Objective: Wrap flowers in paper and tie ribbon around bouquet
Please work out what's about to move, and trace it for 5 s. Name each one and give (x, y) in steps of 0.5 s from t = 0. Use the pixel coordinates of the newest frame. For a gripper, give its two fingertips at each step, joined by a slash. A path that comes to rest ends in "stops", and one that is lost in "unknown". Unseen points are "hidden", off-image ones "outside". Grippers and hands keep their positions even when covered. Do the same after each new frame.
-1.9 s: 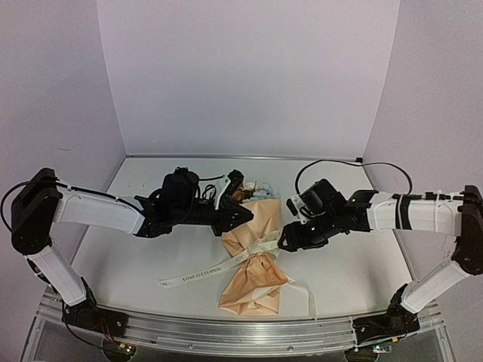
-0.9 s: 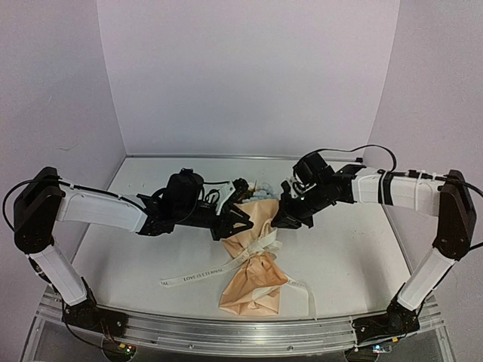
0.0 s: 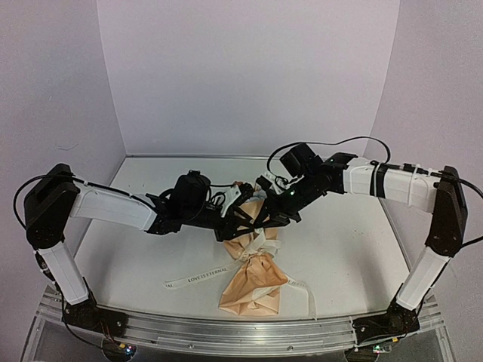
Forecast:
left gripper: (253, 220)/(255, 230) (252, 221)/(253, 225) (242, 223)/(242, 227) (238, 223)/(239, 227) (235, 237)/(235, 240) (233, 242)/(233, 245) (234, 240)/(234, 243) (233, 240)/(233, 243) stops
right gripper: (254, 224)/(258, 227) (255, 227)/(262, 230) (276, 246)/(282, 249) (271, 272)/(277, 273) (267, 286)/(272, 289) (271, 281)/(277, 285) (270, 264)/(275, 269) (266, 252)/(270, 257) (267, 259)/(271, 263) (264, 258)/(268, 263) (265, 250)/(269, 255)

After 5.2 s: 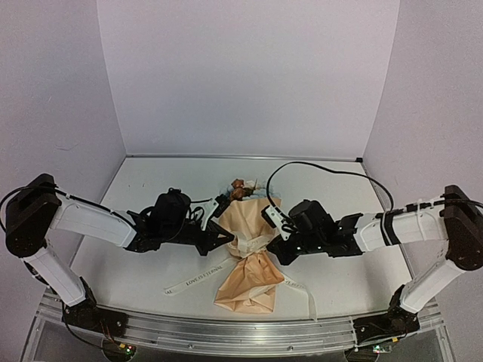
cream printed ribbon: (244, 265) (246, 266) (248, 267) (250, 269) (252, 273) (251, 270) (251, 268) (251, 268) (251, 268) stops
left gripper: (234, 236)/(233, 239) (236, 235)/(235, 239) (238, 233)/(237, 238) (246, 237)/(244, 244) (262, 264)/(260, 268) (253, 234)/(257, 248) (248, 225)/(251, 232) (252, 239)/(251, 243) (251, 240)/(249, 244) (251, 237)/(250, 240) (251, 232)/(249, 236)
right gripper: (266, 247)/(270, 251) (264, 249)/(267, 254) (261, 252)/(265, 256) (257, 250)/(260, 254) (256, 250)/(260, 253) (257, 250)/(261, 254) (260, 251)/(264, 255) (262, 251)/(266, 255) (262, 249)/(266, 253) (259, 245)/(263, 250) (252, 239)/(256, 244)

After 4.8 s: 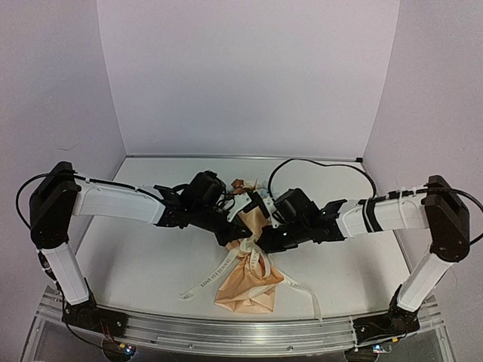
bouquet wrapped in peach paper: (248, 248) (243, 243) (240, 241) stops
cream printed ribbon: (250, 267) (244, 265) (241, 264) stops
left gripper: (252, 233)/(251, 236) (250, 232)/(247, 236) (248, 238)/(247, 241) (245, 228)/(243, 233) (238, 222)/(236, 225) (239, 220)/(238, 224) (239, 225)/(238, 229) (239, 227)/(237, 230) (238, 226)/(237, 230) stops
right gripper: (255, 242)/(260, 247) (247, 235)/(251, 240) (245, 232)/(248, 238) (244, 231)/(247, 237) (242, 231)/(245, 237) (239, 232)/(242, 238) (239, 232)/(242, 238) (241, 232)/(244, 237) (245, 232)/(249, 236) (253, 239)/(257, 244) (257, 248)/(261, 253)

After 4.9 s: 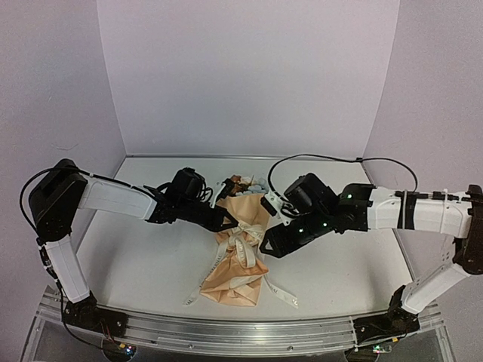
cream printed ribbon: (240, 261) (240, 261) (240, 261) (240, 261) (241, 258) (243, 256) (244, 254) (243, 252) (242, 250) (240, 248) (238, 245)
left gripper: (239, 222)/(237, 225) (236, 225)/(236, 229) (235, 227)/(234, 231) (234, 229)/(232, 233) (231, 229)/(230, 233) (228, 229)/(227, 233) (225, 229)/(224, 232) (215, 230)/(215, 234) (206, 232)/(205, 235) (196, 233)/(195, 237) (181, 229)/(181, 233)
right gripper: (260, 248)/(264, 253) (245, 246)/(251, 251) (243, 247)/(249, 251) (244, 247)/(249, 250) (251, 241)/(256, 245) (257, 235)/(262, 239) (264, 230)/(269, 234) (273, 235)/(278, 240) (282, 240)/(287, 247) (291, 245)/(295, 253) (296, 242)/(301, 251)

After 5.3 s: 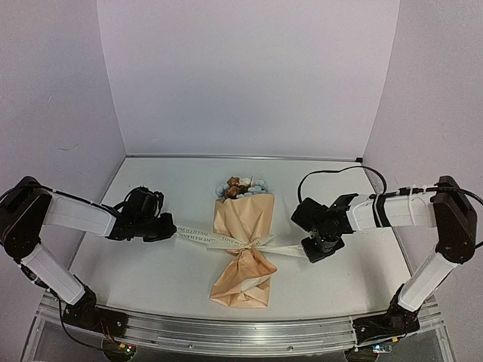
cream printed ribbon: (238, 244) (237, 241) (240, 240) (250, 238) (253, 243) (255, 243) (257, 243) (257, 244) (257, 244) (256, 244) (251, 243)
left gripper: (177, 228)/(176, 232) (173, 228)/(172, 232) (175, 221)/(174, 225) (197, 194)/(197, 199) (212, 201)/(212, 206) (220, 233)/(220, 238) (227, 236)/(228, 241) (226, 236)/(227, 241) (225, 235)/(223, 240) (223, 232)/(221, 237) (210, 230)/(206, 237)
right gripper: (301, 242)/(306, 252) (306, 241)/(310, 252) (310, 245)/(314, 254) (312, 245)/(321, 254) (302, 233)/(313, 235) (277, 227)/(294, 226) (271, 229)/(289, 229) (267, 229)/(284, 229) (261, 227)/(278, 228) (261, 228)/(273, 230) (272, 234)/(277, 237)

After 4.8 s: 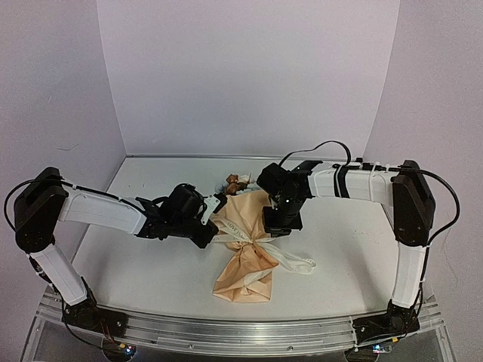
cream printed ribbon: (254, 244) (247, 243) stops
left gripper: (218, 229)/(215, 235) (193, 232)/(190, 241) (182, 234)/(181, 240) (180, 238)/(178, 244) (183, 240)/(181, 246) (195, 240)/(192, 246) (207, 239)/(204, 245) (212, 238)/(208, 245) (212, 237)/(207, 246) (212, 235)/(207, 244) (212, 234)/(207, 242)
right gripper: (267, 232)/(272, 236) (282, 236)/(287, 240) (300, 234)/(305, 237) (309, 230)/(315, 234) (310, 232)/(315, 235) (298, 242)/(303, 245) (286, 252)/(292, 254) (281, 259)/(287, 261) (282, 263)/(289, 266) (283, 263)/(290, 266) (285, 258)/(290, 263)

